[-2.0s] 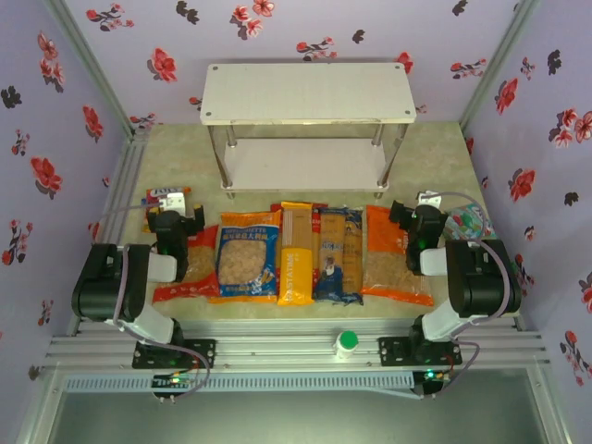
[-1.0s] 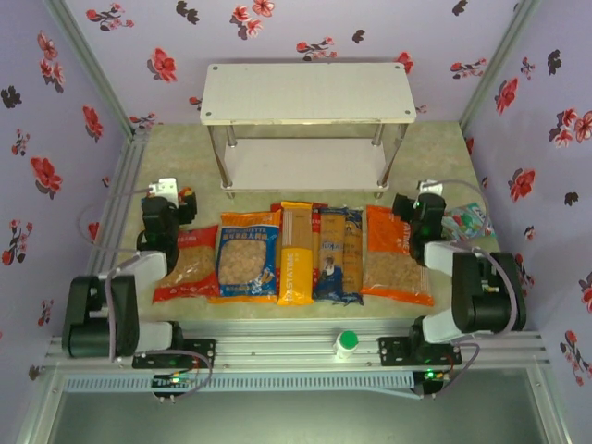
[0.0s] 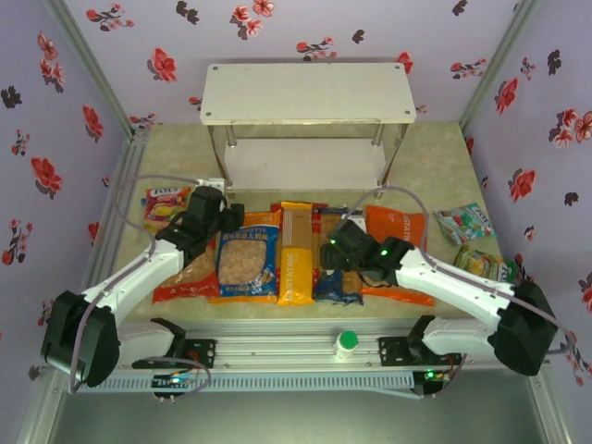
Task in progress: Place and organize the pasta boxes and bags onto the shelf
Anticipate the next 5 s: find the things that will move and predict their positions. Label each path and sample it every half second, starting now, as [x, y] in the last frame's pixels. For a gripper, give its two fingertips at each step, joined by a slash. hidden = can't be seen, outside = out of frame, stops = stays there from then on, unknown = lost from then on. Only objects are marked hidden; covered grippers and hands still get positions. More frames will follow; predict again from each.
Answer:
blue and tan spaghetti bag: [330, 254] [330, 254] [330, 254] [330, 254] [331, 254] [332, 253] [335, 242] [347, 213] [353, 184] [357, 170] [359, 161]
robot's right gripper: [328, 254]/[355, 254] [324, 266]/[351, 267] [318, 267]/[343, 268] [319, 268]/[340, 268] [321, 267]/[334, 268] [324, 266]/[335, 267] [329, 261]/[340, 260] [345, 227]/[355, 226] [353, 195]/[362, 195] [353, 186]/[362, 185] [357, 175]/[366, 174]

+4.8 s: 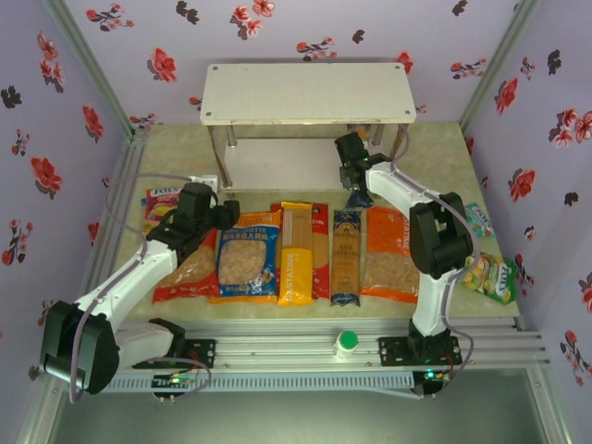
robot's left gripper: [211, 204]/[233, 204] [211, 205]/[233, 205] [211, 205]/[233, 205] [210, 205]/[233, 205] [211, 205]/[232, 205] [211, 207]/[233, 208] [229, 215]/[250, 219] [263, 220]/[282, 228] [263, 226]/[283, 233] [260, 224]/[280, 231] [259, 223]/[278, 230]
robot's right gripper: [356, 178]/[365, 178] [356, 172]/[365, 171] [355, 170]/[367, 169] [347, 169]/[373, 167] [355, 170]/[374, 170] [342, 209]/[359, 209] [337, 253]/[360, 253] [339, 259]/[364, 262] [334, 272]/[360, 274] [331, 274]/[358, 276] [341, 273]/[358, 276]

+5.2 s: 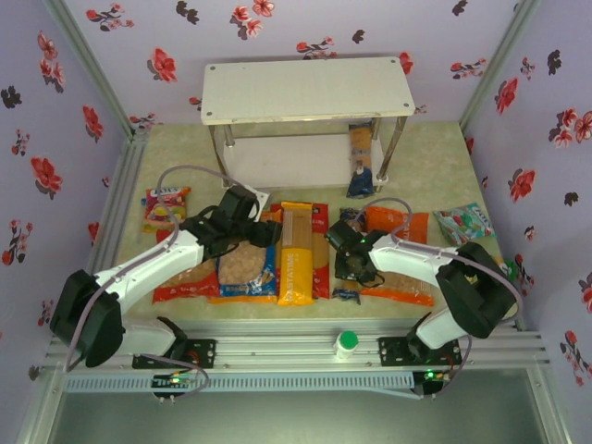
spaghetti bag with dark blue ends: [351, 255] [349, 252] [348, 249] [334, 215] [331, 175] [333, 166] stops
robot's left gripper: [258, 222]/[277, 228] [254, 220]/[273, 226] [252, 219]/[272, 225] [250, 218]/[270, 223] [246, 216]/[266, 221] [243, 215]/[264, 221] [242, 215]/[263, 220] [242, 215]/[264, 221] [243, 220]/[265, 226] [259, 233]/[281, 239] [279, 250]/[305, 255]
robot's right gripper: [344, 273]/[355, 275] [344, 270]/[355, 271] [348, 266]/[358, 266] [334, 236]/[343, 235] [330, 188]/[338, 187] [333, 181]/[341, 180] [336, 174]/[344, 174] [333, 174]/[348, 173] [327, 166]/[350, 165] [340, 178]/[365, 179] [345, 201]/[372, 206]

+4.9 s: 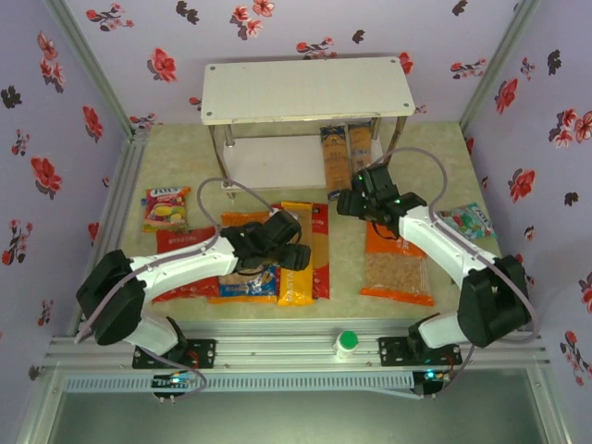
yellow spaghetti bag: [296, 253] [296, 253] [297, 253] [298, 253] [298, 248] [285, 245] [288, 203] [295, 173] [302, 164] [305, 160] [307, 162]
robot's left gripper: [280, 250]/[304, 255] [280, 259]/[309, 265] [284, 261]/[313, 268] [287, 263]/[307, 268] [294, 261]/[296, 261] [281, 257]/[284, 257] [276, 222]/[279, 222] [293, 184]/[296, 184] [300, 177]/[303, 177] [303, 172]/[306, 171] [301, 171]/[310, 170]

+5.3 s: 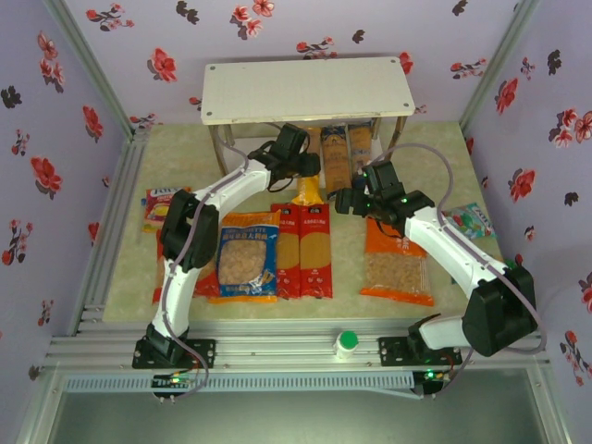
blue and orange orecchiette bag: [247, 257] [247, 257] [247, 257] [247, 257] [247, 257] [247, 257] [243, 256] [238, 256] [232, 257] stops
robot's left gripper: [303, 166]/[315, 165] [306, 161]/[321, 160] [294, 167]/[311, 167] [285, 174]/[304, 178] [259, 222]/[270, 225] [277, 255]/[277, 255] [265, 254]/[265, 254] [258, 255]/[258, 255] [252, 256]/[270, 256] [266, 262]/[290, 265] [266, 264]/[296, 267]
robot's right gripper: [344, 201]/[376, 204] [344, 201]/[376, 204] [345, 200]/[377, 204] [345, 199]/[378, 203] [342, 207]/[374, 209] [335, 213]/[367, 213] [335, 213]/[367, 213] [333, 212]/[365, 212] [332, 212]/[363, 213] stops

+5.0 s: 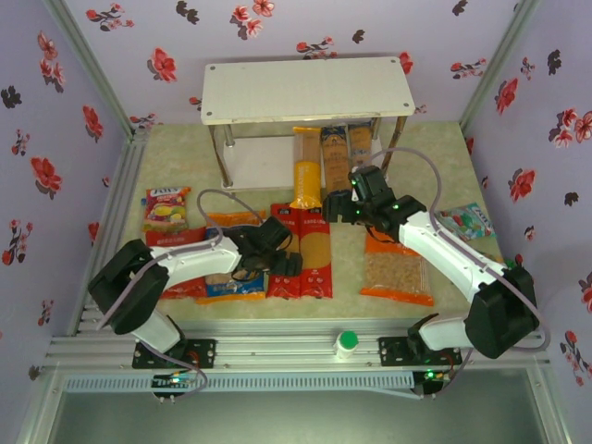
red spaghetti bag: [285, 252] [285, 252] [285, 252] [285, 251] [283, 249] [280, 248] [276, 249] [272, 251] [265, 252] [258, 245] [260, 210]
robot's left gripper: [266, 264]/[296, 267] [272, 264]/[303, 266] [272, 264]/[302, 267] [271, 264]/[298, 266] [271, 264]/[290, 267] [273, 264]/[286, 265] [269, 266]/[280, 267] [266, 264]/[275, 264] [257, 268]/[265, 268] [248, 264]/[256, 264] [252, 225]/[260, 225]

